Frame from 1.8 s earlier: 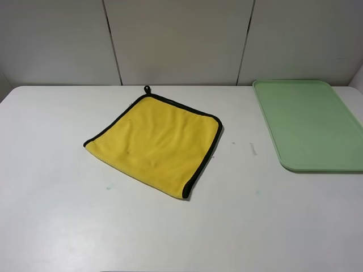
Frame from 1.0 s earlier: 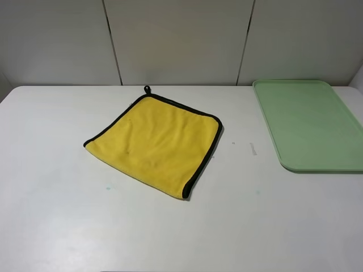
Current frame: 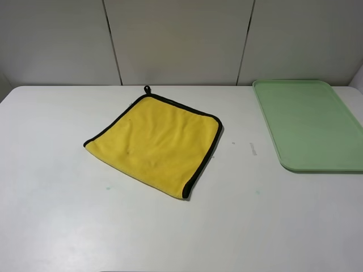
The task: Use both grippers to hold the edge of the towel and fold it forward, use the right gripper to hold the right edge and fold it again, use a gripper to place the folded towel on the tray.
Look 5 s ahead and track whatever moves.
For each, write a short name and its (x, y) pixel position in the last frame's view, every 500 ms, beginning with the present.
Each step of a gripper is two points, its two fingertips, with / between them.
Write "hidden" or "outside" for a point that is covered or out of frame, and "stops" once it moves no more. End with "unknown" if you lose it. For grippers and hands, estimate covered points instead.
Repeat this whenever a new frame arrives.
right gripper: outside outside outside (260, 161)/(291, 129) (217, 161)/(244, 127) (183, 155)/(210, 112) (183, 158)/(210, 116) (183, 157)/(210, 115) (184, 153)/(211, 112) (184, 150)/(212, 109) (184, 147)/(213, 107)

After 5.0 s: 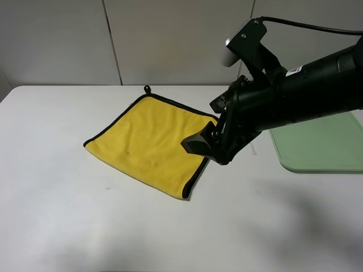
left gripper: outside outside (43, 86)/(38, 71) (41, 100)/(42, 85) (45, 115)/(44, 98) (48, 148)/(41, 121) (45, 148)/(44, 117) (54, 146)/(59, 109) (64, 150)/(79, 110) (82, 157)/(99, 118) (85, 155)/(100, 116)
right gripper: (184, 147)/(213, 107) (184, 147)/(213, 107) (184, 147)/(213, 107) (184, 146)/(213, 106) (184, 144)/(213, 104) (184, 144)/(213, 104) (183, 149)/(212, 110) (175, 165)/(201, 126) (167, 172)/(192, 131) stops

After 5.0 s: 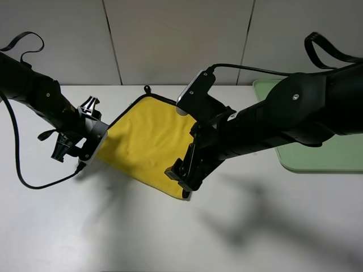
yellow towel with black trim: (158, 143) (158, 143) (158, 144) (157, 144) (157, 144) (157, 144) (157, 142) (157, 140) (157, 137) stops
left gripper: (85, 155)/(100, 116) (87, 153)/(102, 115) (92, 148)/(102, 123) (94, 143)/(97, 137) (94, 142)/(97, 138) (94, 142)/(97, 138) (94, 142)/(97, 138) (94, 142)/(97, 138) (94, 142)/(97, 138) (95, 142)/(97, 138) (96, 135)/(98, 131)
right gripper: (168, 173)/(193, 132) (168, 173)/(193, 132) (168, 173)/(193, 132) (168, 173)/(193, 132) (160, 180)/(181, 140) (160, 190)/(180, 154) (167, 191)/(183, 163) (175, 187)/(185, 168) (183, 183)/(187, 174) (187, 179)/(188, 175) (187, 174)/(189, 170)

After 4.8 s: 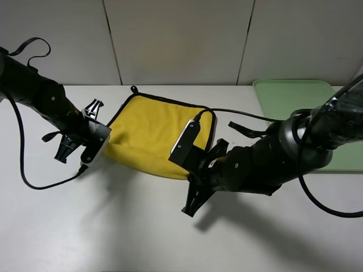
yellow towel with black trim: (157, 136) (156, 133) (154, 134) (149, 134) (144, 133) (143, 133) (144, 130) (144, 128) (146, 132) stops
left gripper: (95, 142)/(98, 138) (97, 120)/(99, 116) (100, 109)/(101, 105) (84, 104)/(84, 99) (77, 103)/(77, 99) (81, 104)/(81, 100) (91, 102)/(91, 97) (101, 100)/(99, 94) (107, 106)/(96, 91) stops
right gripper: (188, 178)/(190, 175) (183, 166)/(186, 161) (177, 148)/(179, 144) (176, 142)/(178, 138) (185, 135)/(187, 131) (178, 128)/(181, 124) (182, 123)/(185, 119) (185, 120)/(188, 115) (177, 131)/(181, 116) stops

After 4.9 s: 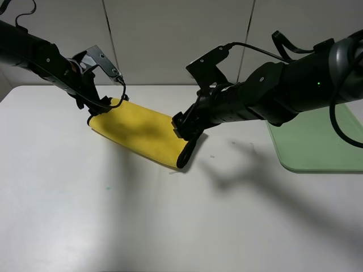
left gripper: (108, 107)/(95, 91) (102, 105)/(102, 89) (81, 89)/(78, 68) (27, 91)/(25, 77) outside outside outside outside outside outside outside
right gripper: (175, 131)/(180, 116) (175, 131)/(180, 116) (176, 131)/(181, 114) (177, 130)/(181, 113) (177, 129)/(181, 112) (177, 129)/(181, 112) (177, 128)/(181, 111) (175, 125)/(180, 109) (174, 118)/(179, 107) (168, 128)/(176, 124) (162, 138)/(173, 142)

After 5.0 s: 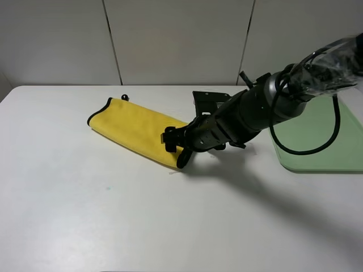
yellow towel with black trim: (146, 133) (146, 133) (142, 133) (142, 134) (148, 135) (169, 135) (213, 134) (229, 136) (216, 135) (205, 134) (200, 135)
right gripper: (162, 138)/(173, 142) (157, 139)/(172, 146) (154, 141)/(168, 151) (154, 144)/(172, 155) (169, 140)/(186, 149) (198, 130)/(213, 139) (242, 118)/(257, 128) (254, 116)/(270, 127) (230, 105)/(247, 119) (208, 98)/(226, 115) (197, 102)/(215, 119)

